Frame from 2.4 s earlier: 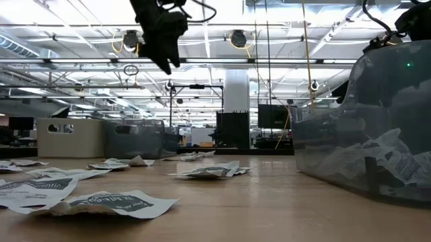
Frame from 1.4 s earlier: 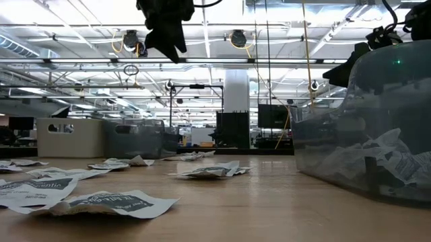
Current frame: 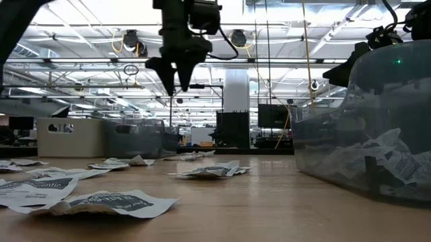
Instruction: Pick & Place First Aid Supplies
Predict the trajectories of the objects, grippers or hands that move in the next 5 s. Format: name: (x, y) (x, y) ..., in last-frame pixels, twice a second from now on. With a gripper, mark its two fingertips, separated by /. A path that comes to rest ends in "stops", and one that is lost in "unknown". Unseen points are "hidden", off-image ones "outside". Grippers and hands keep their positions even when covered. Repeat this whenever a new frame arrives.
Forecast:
white first aid packet: (191, 157) (191, 157) (191, 157) (191, 157) (191, 157) (195, 146) (189, 113) (171, 117) (162, 128) (161, 136) (161, 143)
robot's left gripper: (171, 96)/(184, 92) (187, 104)/(204, 102) (196, 136)/(214, 137) (189, 154)/(207, 157) (195, 157)/(204, 158) (200, 151)/(200, 151) (193, 117)/(193, 117) (174, 121)/(174, 121) (163, 132)/(163, 132) (156, 138)/(161, 139) (161, 125)/(169, 124)

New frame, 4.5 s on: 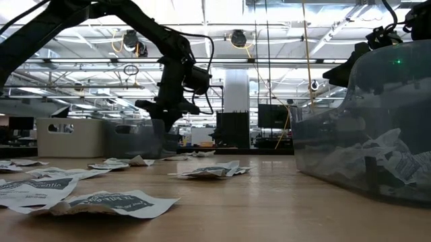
white first aid packet: (161, 136) (161, 143) (160, 151) stops
white first aid packet: (204, 154) (204, 154) (204, 154) (204, 154) (204, 154) (204, 154) (204, 154) (204, 153) (200, 145) (182, 132) (168, 124)
robot's left gripper: (156, 138)/(161, 139) (161, 125)/(169, 124) (173, 121)/(177, 120) (189, 119)/(194, 118) (199, 134)/(204, 134) (201, 153)/(205, 154) (200, 152)/(204, 153) (198, 153)/(198, 153) (198, 140)/(198, 140) (184, 124)/(184, 124) (155, 119)/(155, 119)

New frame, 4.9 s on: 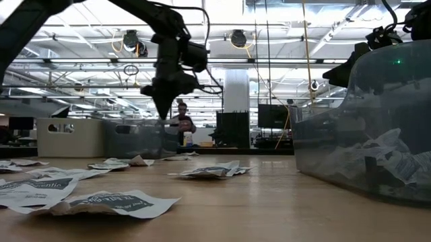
white first aid packet: (168, 122) (165, 134) (162, 147) stops
robot's left gripper: (162, 119)/(162, 119) (144, 130)/(146, 130) (148, 129)/(158, 129) (170, 115)/(179, 113) (192, 120)/(199, 118) (190, 139)/(196, 138) (191, 150)/(197, 148) (187, 156)/(191, 155) (189, 156)/(189, 156) (194, 145)/(194, 145) (198, 144)/(199, 143)

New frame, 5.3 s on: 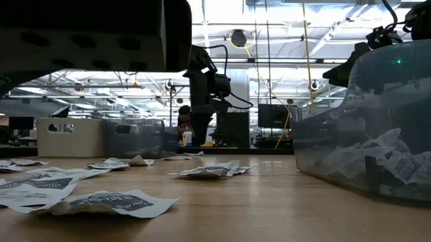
white first aid packet: (193, 154) (193, 153) (193, 137) (194, 120) (172, 119) (158, 123) (157, 132) (155, 141) (154, 146) stops
robot's left gripper: (202, 144)/(203, 144) (198, 155)/(199, 156) (197, 153)/(197, 153) (203, 122)/(203, 122) (182, 116)/(182, 116) (156, 117)/(156, 117) (151, 140)/(153, 140) (152, 136)/(162, 135) (154, 126)/(162, 124) (176, 113)/(184, 110) (178, 118)/(186, 115)

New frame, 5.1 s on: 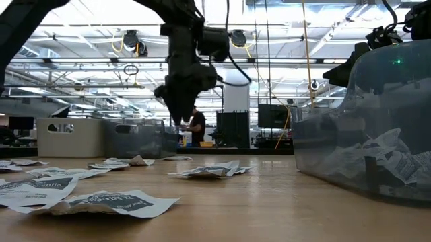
white first aid packet: (175, 158) (175, 158) (174, 157) (181, 151) (180, 133) (170, 113) (149, 118) (145, 137) (145, 143) (145, 147) (145, 149)
robot's left gripper: (178, 124)/(185, 122) (180, 152)/(186, 153) (179, 160)/(182, 161) (179, 163)/(179, 163) (188, 125)/(189, 125) (176, 110)/(176, 110) (152, 112)/(152, 112) (148, 139)/(148, 139) (150, 136)/(153, 136) (149, 118)/(149, 116) (136, 110)/(122, 106)

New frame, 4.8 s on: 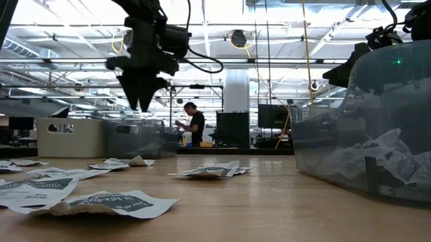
white first aid packet: (160, 152) (160, 152) (160, 152) (160, 152) (158, 149) (156, 143) (159, 150) stops
white first aid packet: (162, 149) (162, 149) (162, 149) (162, 149) (160, 146) (156, 140) (159, 147) stops
white first aid packet: (119, 161) (119, 161) (119, 161) (119, 161) (118, 161) (117, 160) (111, 151) (109, 124) (117, 100) (124, 98) (141, 89)
robot's left gripper: (142, 113)/(132, 110) (133, 105)/(116, 102) (130, 103)/(109, 98) (131, 134)/(110, 133) (126, 159)/(105, 160) (111, 171)/(102, 171) (107, 167)/(106, 167) (111, 127)/(111, 127) (121, 101)/(121, 101) (131, 102)/(131, 102) (158, 93)/(158, 93)

